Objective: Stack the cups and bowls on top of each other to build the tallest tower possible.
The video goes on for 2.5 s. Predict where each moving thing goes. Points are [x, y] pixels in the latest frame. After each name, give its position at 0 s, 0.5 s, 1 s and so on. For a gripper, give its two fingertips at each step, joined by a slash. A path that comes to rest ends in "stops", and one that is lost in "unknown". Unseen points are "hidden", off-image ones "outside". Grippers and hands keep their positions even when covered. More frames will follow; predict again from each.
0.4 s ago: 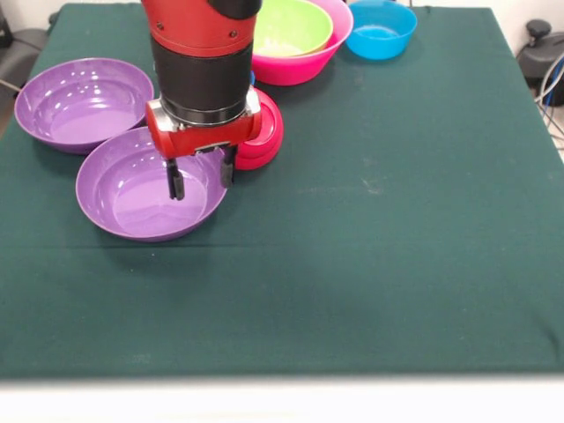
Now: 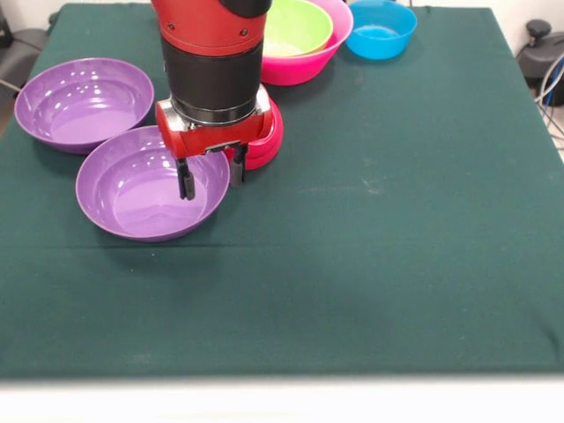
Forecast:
robot gripper: [189, 198]/[236, 185] [189, 198]/[236, 185] [189, 198]/[237, 185] [197, 203]/[244, 188] [198, 204]/[245, 189] [213, 199]/[231, 194]

